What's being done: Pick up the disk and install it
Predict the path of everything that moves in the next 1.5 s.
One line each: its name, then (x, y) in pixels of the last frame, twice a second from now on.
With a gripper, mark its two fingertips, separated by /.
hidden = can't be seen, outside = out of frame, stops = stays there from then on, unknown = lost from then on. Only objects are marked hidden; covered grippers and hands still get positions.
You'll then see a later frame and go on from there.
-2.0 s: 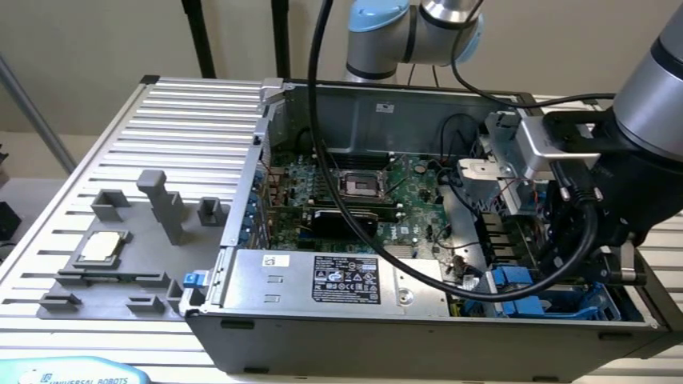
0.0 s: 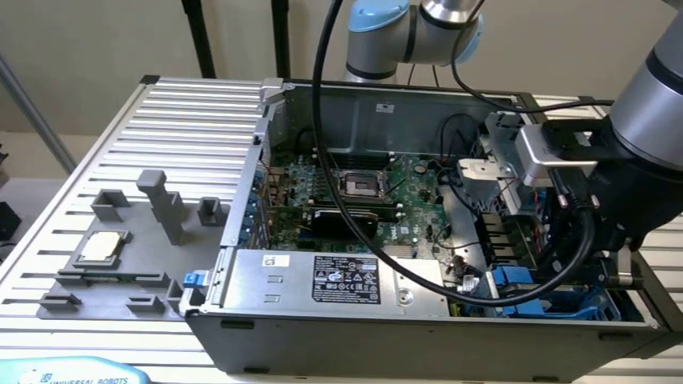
robot gripper: (527, 294)/(527, 284) (528, 288)/(528, 278) (526, 283)/(526, 272) (518, 280)/(518, 269)

